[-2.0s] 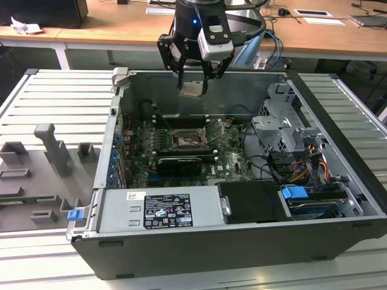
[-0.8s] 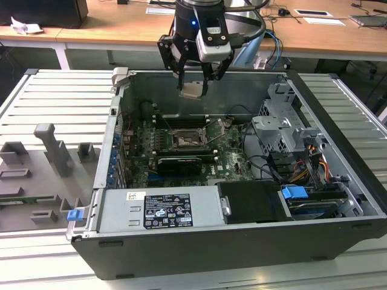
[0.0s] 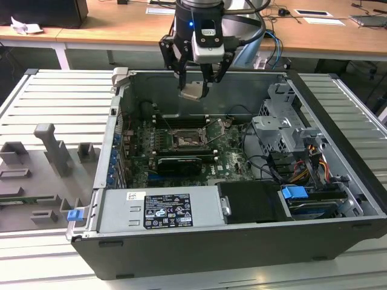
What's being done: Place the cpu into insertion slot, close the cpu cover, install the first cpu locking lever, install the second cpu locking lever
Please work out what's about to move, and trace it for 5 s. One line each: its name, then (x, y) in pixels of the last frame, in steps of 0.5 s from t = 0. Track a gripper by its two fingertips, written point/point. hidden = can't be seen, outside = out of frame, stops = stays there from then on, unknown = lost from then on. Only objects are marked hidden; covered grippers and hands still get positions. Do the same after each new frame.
gripper: (203, 98)/(184, 92) (204, 99)/(185, 93) (204, 100)/(186, 93) (204, 101)/(187, 93) (204, 102)/(188, 93) (204, 103)/(187, 94) (204, 104)/(188, 95) (204, 104)/(188, 95) (204, 105)/(189, 96) stops

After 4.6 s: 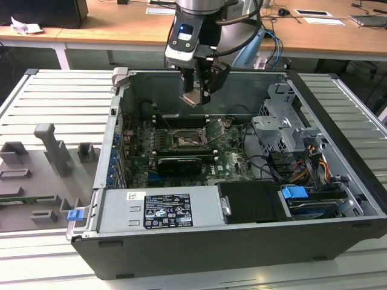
square silver CPU: (193, 98) (193, 99) (193, 99) (193, 100) (193, 101) (193, 102) (193, 103) stops
gripper: (203, 107)/(190, 96) (203, 108)/(190, 97) (203, 108)/(190, 98) (203, 109)/(190, 99) (203, 110)/(190, 99) (202, 111)/(191, 100) (202, 112)/(192, 101) (202, 113)/(192, 102) stops

